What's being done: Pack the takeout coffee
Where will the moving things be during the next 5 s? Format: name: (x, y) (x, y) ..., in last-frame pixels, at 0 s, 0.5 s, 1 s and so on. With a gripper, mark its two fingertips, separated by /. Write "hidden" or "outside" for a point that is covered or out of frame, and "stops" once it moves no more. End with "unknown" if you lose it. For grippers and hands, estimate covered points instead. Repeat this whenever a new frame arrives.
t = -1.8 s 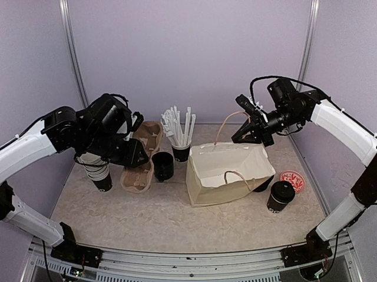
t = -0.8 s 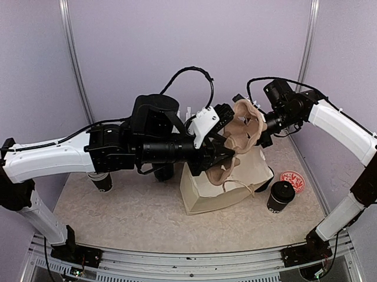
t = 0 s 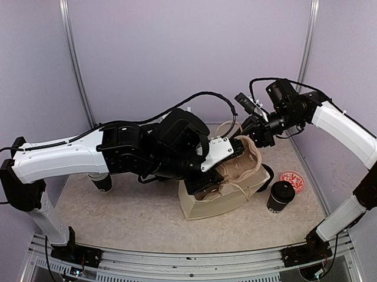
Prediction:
cream paper bag with handles: (221, 185) (209, 186) (202, 185) (193, 193) (186, 199) (184, 200) (183, 200) (183, 200) (182, 201) (183, 188) (167, 181)
brown pulp cup carrier: (230, 169) (221, 182) (210, 178) (200, 184) (190, 190) (183, 194) hidden hidden hidden (180, 201) (175, 190)
robot's left gripper: (217, 169)/(221, 179) (207, 180)/(210, 190) (197, 175)/(202, 184) (189, 178)/(193, 187) (180, 193)/(184, 202) (178, 196)/(183, 204) (178, 202)/(183, 211) (177, 202)/(183, 211) (182, 190)/(189, 200) (192, 154)/(201, 166) (179, 155)/(189, 169)
robot's right gripper: (232, 144)/(231, 142) (244, 120)/(241, 115) (222, 145)/(222, 140) (224, 156)/(222, 150) (227, 156)/(226, 149) (227, 158)/(226, 152) (228, 161)/(226, 154) (228, 162)/(226, 155) (229, 163)/(228, 155) (234, 138)/(241, 122) (233, 141)/(242, 125)

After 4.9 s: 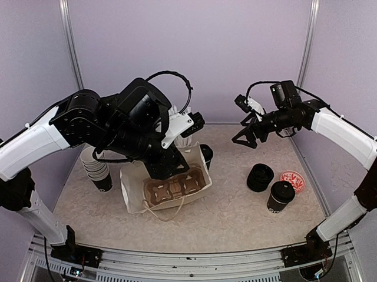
cream paper bag with handles: (166, 179) (180, 197) (185, 195) (186, 194) (186, 194) (188, 196) (188, 218) (194, 227) (192, 196) (191, 187) (191, 187)
brown pulp cup carrier: (174, 187) (178, 215) hidden hidden hidden (192, 203) (193, 212) (194, 214) hidden hidden hidden
robot's left gripper: (178, 156)/(188, 170) (194, 161)/(201, 173) (194, 173)/(200, 184) (199, 152)/(205, 163) (168, 135)/(178, 148) (190, 143)/(190, 143) (206, 203)/(207, 203) (207, 206)/(207, 206) (195, 153)/(195, 154) (188, 141)/(193, 148) (186, 138)/(194, 149)
robot's right gripper: (234, 140)/(242, 124) (234, 144)/(238, 128) (234, 153)/(230, 133) (235, 155)/(230, 135) (234, 155)/(231, 135) (237, 150)/(236, 132) (238, 149)/(237, 132) (240, 152)/(241, 135) (252, 165)/(255, 151) (269, 180)/(269, 162) (284, 195)/(281, 175)

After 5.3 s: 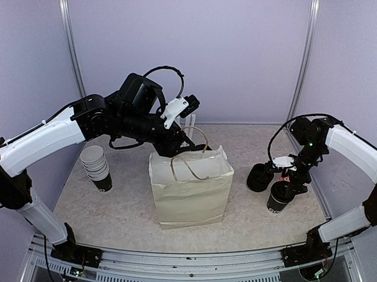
cream paper bag with handles: (191, 187) (191, 187) (191, 187) (191, 187) (191, 187) (191, 187) (191, 188) (196, 188) (200, 186) (200, 184) (199, 183)
black lidded coffee cup: (280, 196) (280, 196) (279, 194) (274, 185) (254, 169) (228, 155) (214, 150) (212, 161) (212, 162) (213, 164) (216, 169)
robot's left gripper: (184, 136)/(193, 147) (184, 139)/(193, 150) (183, 138)/(192, 149) (180, 139)/(189, 149) (171, 138)/(180, 148) (174, 147)/(179, 154) (180, 154)/(180, 155) (186, 153)/(186, 153) (189, 150)/(189, 150) (193, 148)/(193, 148) (194, 149)/(194, 149)
robot's right gripper: (287, 196)/(283, 177) (286, 198)/(284, 179) (285, 197)/(284, 181) (284, 187)/(282, 171) (277, 128)/(274, 108) (249, 146)/(241, 122) (227, 154)/(221, 134) (227, 162)/(218, 140) (227, 176)/(217, 153) (224, 161)/(216, 137) (229, 172)/(219, 149)

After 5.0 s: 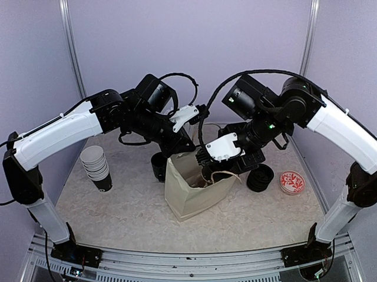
cream paper bag with handles: (199, 183) (199, 185) (203, 184) (211, 182) (215, 183) (217, 191) (217, 198) (214, 195) stops
brown pulp cup carrier: (201, 192) (202, 189) (204, 189) (207, 191) (211, 193) (215, 194) (217, 195) (214, 195) stops
black lidded coffee cup: (216, 169) (219, 167) (224, 169) (230, 177) (232, 182) (233, 187) (233, 191) (227, 190) (224, 184) stops
robot's left gripper: (194, 149)/(194, 149) (200, 152)/(200, 152) (198, 150)/(198, 150) (201, 139)/(206, 147) (194, 125)/(200, 134) (197, 138)/(202, 145) (203, 153)/(208, 159) (201, 158)/(206, 164) (200, 164)/(205, 171) (192, 153)/(197, 159) (192, 125)/(194, 138)
robot's right gripper: (229, 172)/(220, 149) (231, 162)/(223, 140) (235, 171)/(226, 151) (243, 184)/(234, 164) (245, 187)/(236, 166) (247, 191)/(240, 170) (249, 197)/(241, 176) (244, 199)/(236, 178) (240, 191)/(235, 169) (241, 189)/(236, 167) (240, 189)/(236, 166)

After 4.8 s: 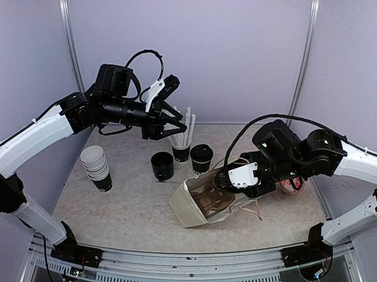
cream paper bag with handles: (213, 196) (213, 196) (213, 195) (216, 190) (219, 186) (220, 190) (221, 196) (222, 197) (221, 194) stops
brown pulp cup carrier: (213, 198) (213, 198) (213, 197) (215, 195) (216, 192) stops
black lidded coffee cup: (224, 182) (224, 182) (224, 182) (226, 184) (227, 187) (227, 189) (228, 191) (227, 191) (225, 188) stops
robot's left gripper: (182, 119)/(186, 129) (213, 152)/(213, 165) (221, 159)/(221, 159) (218, 143)/(218, 144) (223, 146)/(223, 147) (218, 148)/(223, 157) (196, 126)/(202, 133) (201, 157)/(207, 163) (203, 161)/(208, 167) stops
robot's right gripper: (240, 189)/(236, 167) (240, 189)/(236, 166) (240, 189)/(236, 167) (245, 191)/(241, 168) (245, 194)/(239, 172) (241, 194)/(235, 173) (247, 201)/(240, 180) (243, 197)/(236, 177) (242, 192)/(236, 172) (240, 191)/(234, 172) (237, 194)/(231, 175)

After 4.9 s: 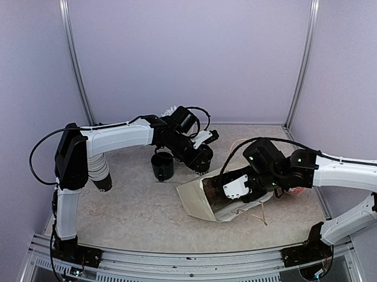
cream paper bag with handles: (221, 193) (221, 192) (226, 198) (227, 200) (226, 199) (224, 198) (220, 196) (220, 195) (219, 192) stops
black lidded coffee cup: (223, 187) (223, 189) (226, 194) (227, 198) (225, 196) (222, 196) (219, 195) (219, 196) (218, 194) stops
robot's left gripper: (203, 162)/(208, 168) (202, 162)/(207, 168) (199, 164)/(204, 170) (199, 166)/(204, 171) (199, 166)/(204, 171) (200, 170)/(205, 174) (200, 170)/(205, 174) (199, 173)/(204, 177) (199, 172)/(204, 177) (204, 177)/(207, 181) (208, 176)/(211, 179)
robot's right gripper: (237, 192)/(232, 174) (237, 194)/(231, 176) (242, 198)/(236, 179) (243, 202)/(236, 183) (240, 202)/(234, 183) (238, 204)/(232, 186) (234, 199)/(229, 181) (234, 198)/(230, 180) (234, 197)/(230, 179) (233, 199)/(227, 180) (234, 203)/(226, 186)

